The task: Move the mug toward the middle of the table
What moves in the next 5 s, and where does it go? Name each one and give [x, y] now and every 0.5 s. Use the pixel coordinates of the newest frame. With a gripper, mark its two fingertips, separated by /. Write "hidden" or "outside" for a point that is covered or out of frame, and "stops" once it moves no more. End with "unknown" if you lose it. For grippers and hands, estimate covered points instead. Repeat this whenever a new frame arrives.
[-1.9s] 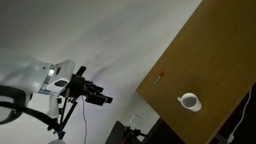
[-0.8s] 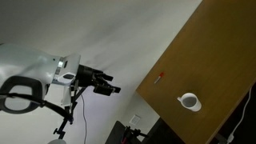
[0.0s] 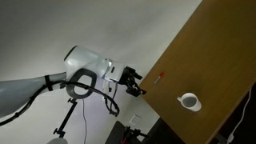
gripper: [146, 92]/[142, 79] [160, 94]/[156, 80] [163, 94]/[159, 80] [165, 97]/[164, 83] [171, 99]/[171, 85] [178, 98]/[177, 85] [186, 97]/[184, 84] [191, 99]/[189, 86] [191, 100]/[189, 87] [192, 100]/[190, 90] [192, 97]/[192, 94]

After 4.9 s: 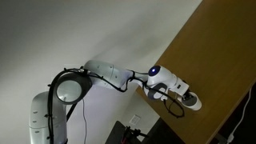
white mug: [191, 101] [190, 99] [189, 97] [188, 93] [188, 89] [188, 86] [188, 83] [188, 80] [186, 78] [184, 77] [183, 76]
gripper: [192, 97]/[192, 94] [191, 95]/[191, 94] [189, 93]/[189, 91] [188, 89]/[188, 88] [188, 85]/[188, 84] [187, 80]/[186, 79] [185, 76]/[185, 74] [186, 76]/[185, 75] [184, 74]/[183, 73] [181, 73]/[180, 72] [180, 73]/[180, 72]

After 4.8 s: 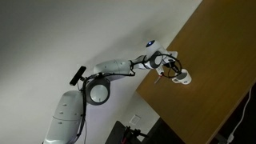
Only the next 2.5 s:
gripper: [180, 73]/[180, 72] [181, 73]/[180, 72] [181, 75]/[178, 71] [181, 74]/[176, 69] [177, 73]/[172, 67] [168, 75]/[163, 68]

